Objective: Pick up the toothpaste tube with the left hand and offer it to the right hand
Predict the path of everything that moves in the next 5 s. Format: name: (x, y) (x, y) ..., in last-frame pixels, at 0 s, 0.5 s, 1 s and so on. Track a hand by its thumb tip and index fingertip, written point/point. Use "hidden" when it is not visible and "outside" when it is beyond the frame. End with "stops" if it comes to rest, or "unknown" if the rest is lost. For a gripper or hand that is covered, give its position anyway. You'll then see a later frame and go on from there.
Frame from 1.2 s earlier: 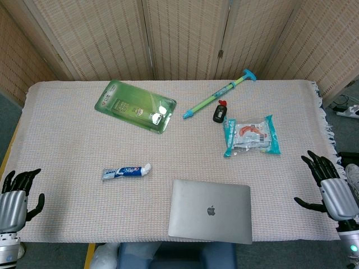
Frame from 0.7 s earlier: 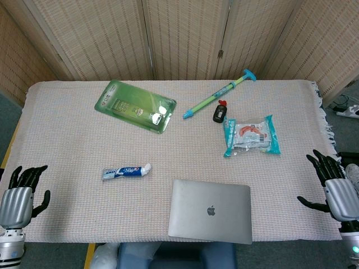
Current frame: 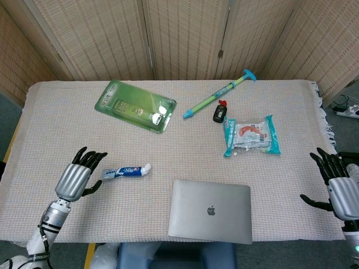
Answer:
blue and white toothpaste tube: (127, 172) (127, 172) (127, 172) (127, 172) (126, 173) (126, 173) (127, 172) (130, 168) (140, 172) (147, 176) (150, 178)
left robot hand: (101, 181)/(107, 153) (118, 182)/(128, 154) (121, 179)/(131, 152) (118, 176)/(127, 153) (120, 176)/(126, 162) (121, 176)/(125, 165) (122, 175)/(124, 167) (125, 174)/(126, 165) (135, 178)/(136, 169) (141, 181)/(142, 172) (145, 183)/(146, 173)
right robot hand: (301, 196)/(310, 153) (302, 196)/(312, 154) (302, 196)/(312, 154) (302, 196)/(312, 155) (302, 196)/(312, 155) (302, 197)/(311, 155) (300, 196)/(308, 155) (284, 193)/(286, 156) (236, 182)/(225, 165) (196, 184)/(183, 170) (181, 185)/(168, 171)

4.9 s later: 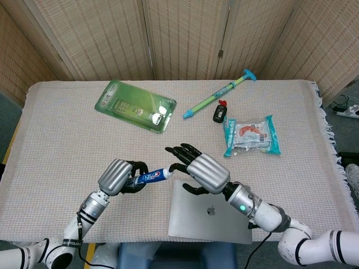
blue and white toothpaste tube: (150, 178) (149, 177) (148, 176) (151, 176) (156, 178) (158, 176) (156, 174) (155, 174) (154, 170) (146, 166) (127, 164)
left robot hand: (145, 183)/(146, 173) (144, 183)/(144, 173) (143, 182)/(144, 172) (147, 184)/(147, 173) (152, 187)/(152, 174) (154, 187)/(154, 172) (153, 185)/(153, 169) (153, 184)/(153, 168) (152, 180)/(151, 165) (142, 176)/(141, 162) (123, 172)/(122, 161)
right robot hand: (183, 185)/(170, 171) (183, 183)/(170, 169) (185, 181)/(173, 167) (181, 189)/(167, 164) (175, 202)/(157, 160) (168, 202)/(151, 158) (164, 201)/(148, 156) (159, 201)/(144, 155) (165, 192)/(152, 144) (186, 179)/(177, 130) (211, 179)/(206, 132)

